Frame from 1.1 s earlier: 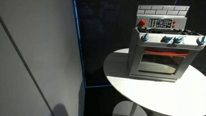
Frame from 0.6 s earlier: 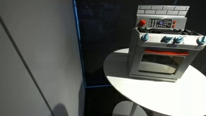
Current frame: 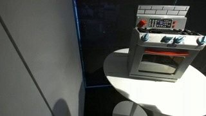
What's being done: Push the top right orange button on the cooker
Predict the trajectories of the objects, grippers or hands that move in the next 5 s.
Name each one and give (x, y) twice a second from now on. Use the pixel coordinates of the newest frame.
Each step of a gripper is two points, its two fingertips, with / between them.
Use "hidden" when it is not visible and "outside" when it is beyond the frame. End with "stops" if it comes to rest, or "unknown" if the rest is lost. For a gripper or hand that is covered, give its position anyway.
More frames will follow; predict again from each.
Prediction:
black robot gripper: outside outside outside outside outside outside outside (189, 20)/(205, 20) (186, 22)/(205, 23) (186, 23)/(204, 24) (185, 23)/(203, 24)

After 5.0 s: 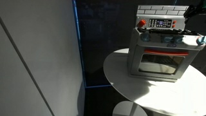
black robot gripper: (185, 23)/(203, 24) (181, 22)/(199, 24) (177, 22)/(195, 24) (175, 22)/(193, 24) (174, 23)/(192, 24) (174, 23)/(191, 24) (174, 23)/(191, 24) (174, 22)/(191, 23) (174, 21)/(191, 22) (176, 18)/(193, 20) (186, 14)/(201, 16)

